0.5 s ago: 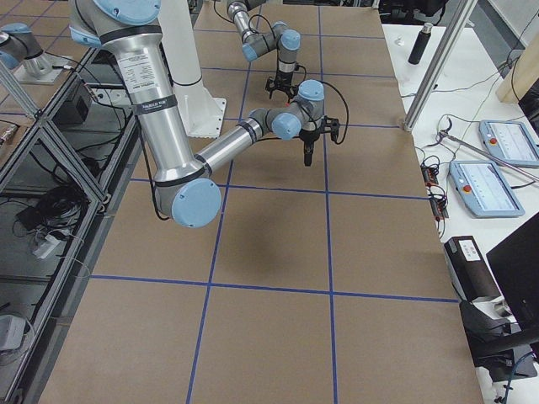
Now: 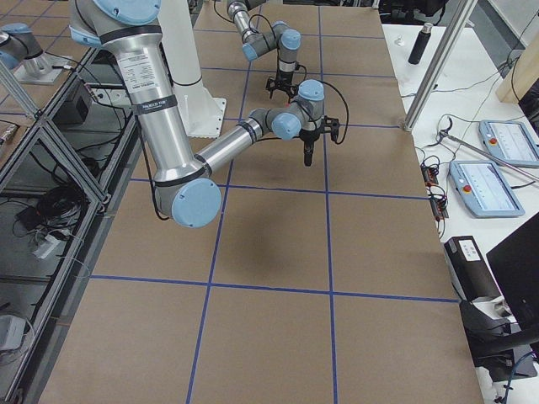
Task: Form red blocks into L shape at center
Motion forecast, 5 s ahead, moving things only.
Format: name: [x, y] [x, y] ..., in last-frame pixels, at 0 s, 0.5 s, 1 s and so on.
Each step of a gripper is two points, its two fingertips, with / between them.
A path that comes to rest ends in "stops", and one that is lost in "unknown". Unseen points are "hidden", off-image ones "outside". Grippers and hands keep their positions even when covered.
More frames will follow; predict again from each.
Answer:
robot's left gripper: [270, 98]/[286, 103] [277, 88]/[294, 93] [280, 60]/[292, 67] [292, 35]/[300, 43] [300, 11]/[303, 18] [302, 1]/[304, 7] outside/[304, 5] stops
robot's right gripper: [309, 147]/[308, 164] [310, 147]/[309, 164] [318, 155]/[316, 173] [320, 178]/[319, 199] [317, 211]/[318, 236] [319, 218]/[321, 244] [314, 224]/[316, 252] [314, 230]/[315, 258] [309, 237]/[308, 265] [308, 237]/[307, 265] [310, 232]/[310, 260]

